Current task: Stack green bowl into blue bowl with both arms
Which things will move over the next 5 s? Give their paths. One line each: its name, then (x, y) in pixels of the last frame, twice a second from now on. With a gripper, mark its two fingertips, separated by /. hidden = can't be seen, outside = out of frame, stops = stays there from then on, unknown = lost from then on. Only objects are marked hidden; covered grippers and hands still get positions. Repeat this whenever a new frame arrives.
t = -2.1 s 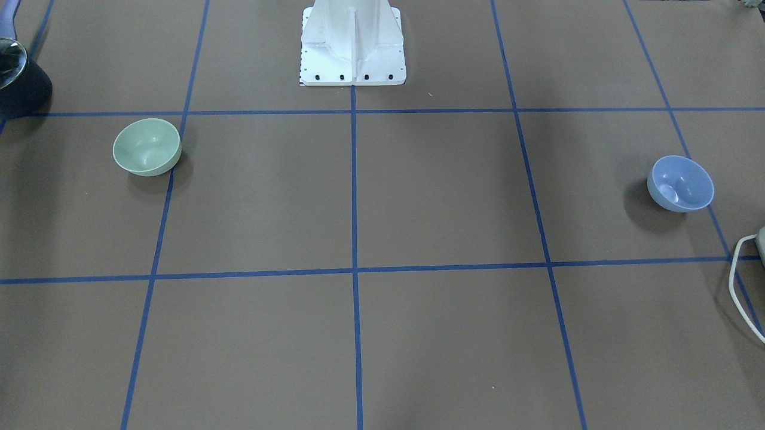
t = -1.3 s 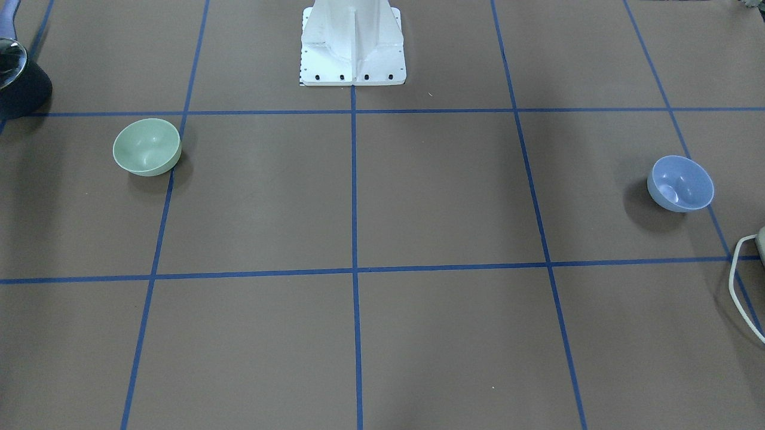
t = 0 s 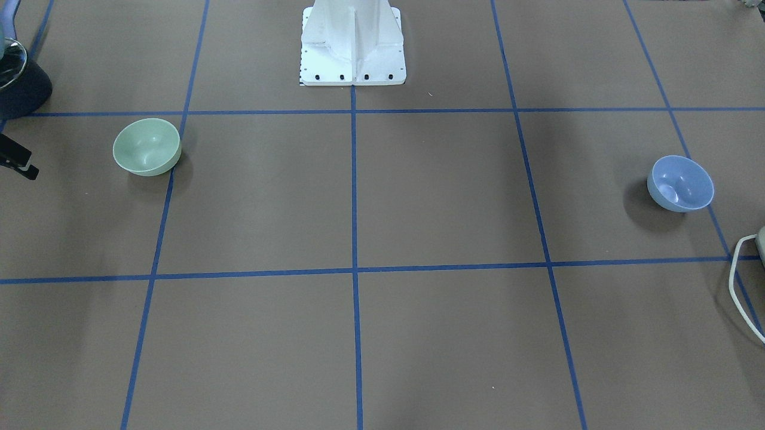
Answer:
left gripper: (35, 177)/(0, 174) (62, 170)/(20, 169) (86, 165)/(40, 163) (104, 160)/(60, 159) (121, 155)/(80, 154) (131, 154)/(90, 153) (137, 154)/(97, 153) (137, 155)/(98, 153) (134, 155)/(99, 154) (129, 156)/(109, 154) (125, 157)/(119, 154)
right gripper: outside outside (746, 193)/(764, 197) (731, 196)/(759, 200) (716, 199)/(755, 204) (707, 198)/(748, 203) (701, 196)/(740, 201) (691, 193)/(730, 197) (680, 188)/(719, 193) (681, 189)/(704, 191) (683, 192)/(690, 189)

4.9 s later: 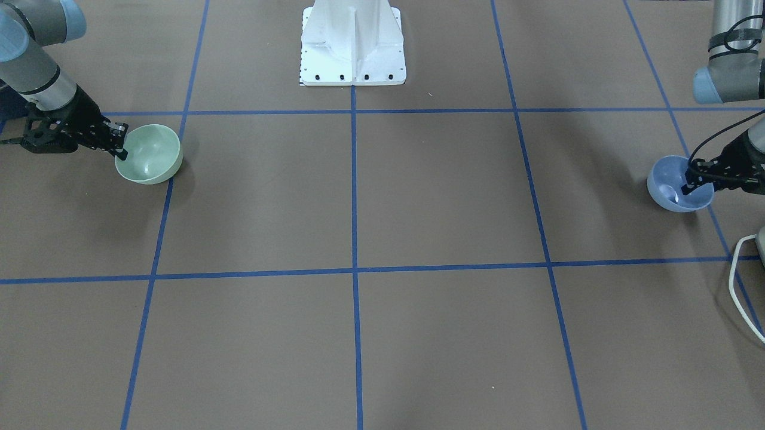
green bowl: (148, 154) (151, 155) (154, 155) (163, 163) (180, 179) (196, 195) (223, 194) (251, 192) (263, 191) (267, 191) (277, 192)
blue bowl: (680, 184) (670, 187) (659, 191) (615, 195) (532, 200) (450, 205) (406, 200) (365, 194) (351, 193) stops
left gripper: (124, 156)/(118, 154) (127, 157)/(121, 155) (129, 158)/(123, 156) (137, 166)/(131, 163) (152, 180)/(144, 177) (166, 195)/(158, 191) (192, 194)/(184, 191) (218, 193)/(210, 189) (230, 192)/(221, 189) (233, 192)/(225, 189) (244, 193)/(235, 189)
right gripper: (684, 191)/(691, 189) (679, 195)/(686, 192) (674, 199)/(681, 196) (634, 202)/(641, 200) (553, 205)/(560, 204) (472, 209)/(478, 208) (429, 203)/(435, 202) (390, 197)/(396, 197) (374, 195)/(387, 195) (370, 195)/(393, 195) (387, 193)/(419, 194)

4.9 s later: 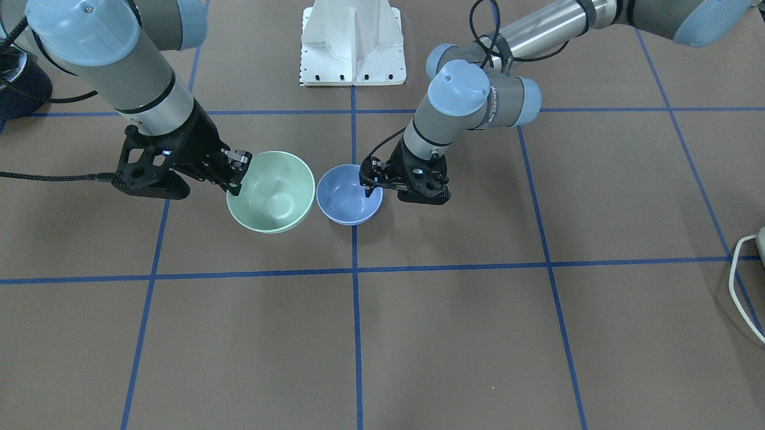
green bowl: (270, 191) (320, 195) (355, 197) (358, 195) (357, 192) (353, 187) (349, 182) stops
left gripper: (237, 192)/(228, 189) (289, 195)/(281, 192) (326, 197)/(319, 194) (330, 195)/(324, 193) (328, 192)/(323, 189) (324, 187)/(318, 184) (320, 182)/(314, 179) stops
right gripper: (367, 195)/(398, 195) (518, 185)/(556, 193) (623, 178)/(666, 191) outside outside outside outside outside outside outside outside

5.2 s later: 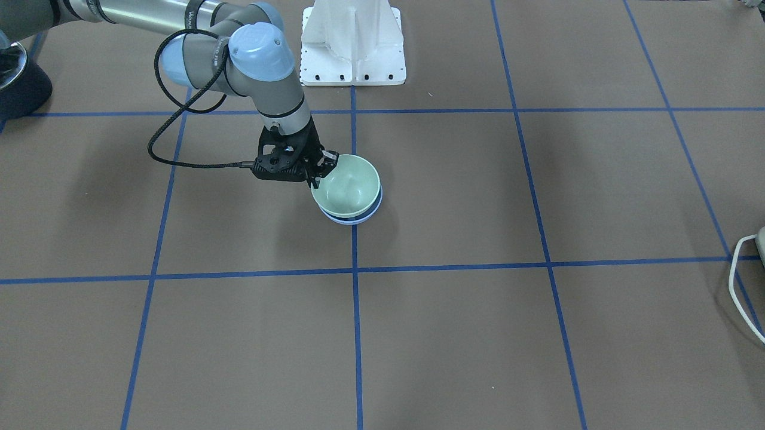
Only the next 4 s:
left gripper: (317, 186)/(311, 184) (322, 189)/(308, 187) (328, 191)/(306, 190) (291, 208)/(259, 207) (206, 241)/(160, 240) (120, 275)/(61, 273) outside outside outside

